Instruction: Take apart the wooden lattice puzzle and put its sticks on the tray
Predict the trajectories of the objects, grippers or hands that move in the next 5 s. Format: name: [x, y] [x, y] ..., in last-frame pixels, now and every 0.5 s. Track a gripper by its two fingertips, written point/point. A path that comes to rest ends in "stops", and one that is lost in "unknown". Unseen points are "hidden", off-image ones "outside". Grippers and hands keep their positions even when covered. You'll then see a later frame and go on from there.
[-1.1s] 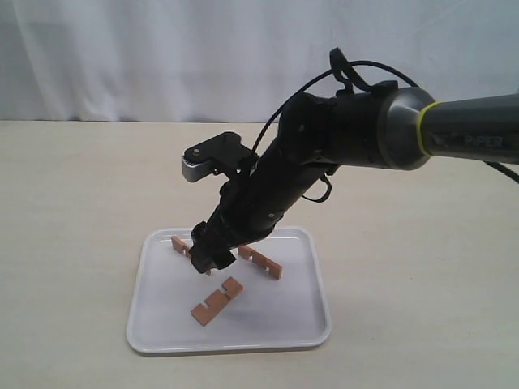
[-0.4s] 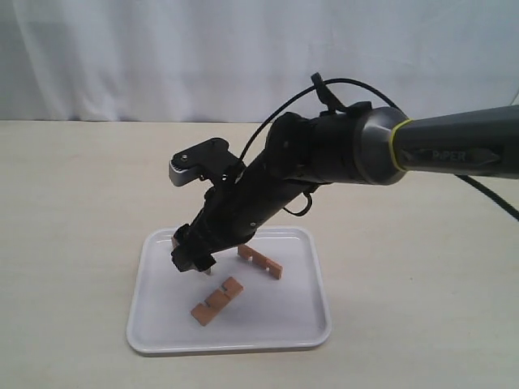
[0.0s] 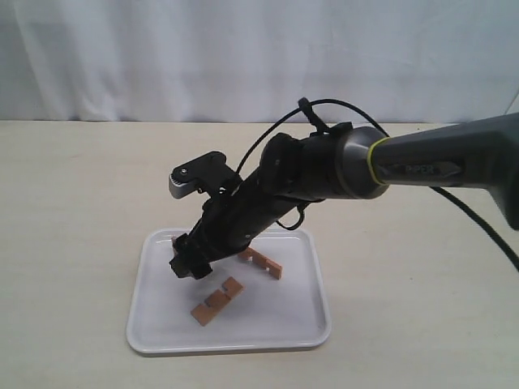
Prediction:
notched wooden stick: hidden hidden [193, 300] [181, 310] stops
robot's right gripper: [176, 271]/[215, 243] [178, 276]/[215, 246] [173, 276]/[215, 240] [195, 290]/[228, 256] [254, 256]/[256, 253] [444, 251]/[447, 249] outside [503, 303]/[507, 302] [516, 321]/outside outside outside

